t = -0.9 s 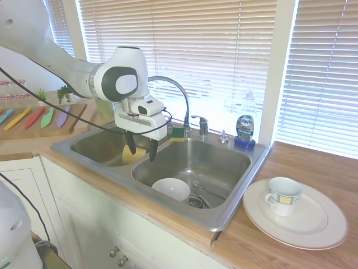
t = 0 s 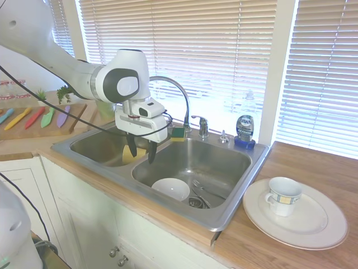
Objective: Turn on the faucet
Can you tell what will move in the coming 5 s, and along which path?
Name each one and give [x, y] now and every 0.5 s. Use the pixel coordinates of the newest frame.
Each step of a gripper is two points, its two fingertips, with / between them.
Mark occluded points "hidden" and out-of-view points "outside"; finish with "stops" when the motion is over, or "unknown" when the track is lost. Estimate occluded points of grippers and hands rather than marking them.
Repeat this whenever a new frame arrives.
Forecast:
gripper: [153, 164]/[136, 156] [152, 165]/[141, 160] [163, 153]/[160, 152] [180, 140]/[180, 140] [187, 134]/[187, 134] [195, 124]/[195, 124] [195, 120]/[195, 120] [196, 113]/[196, 113] [198, 110]/[198, 110] [194, 121]/[194, 121] [183, 142]/[183, 142]

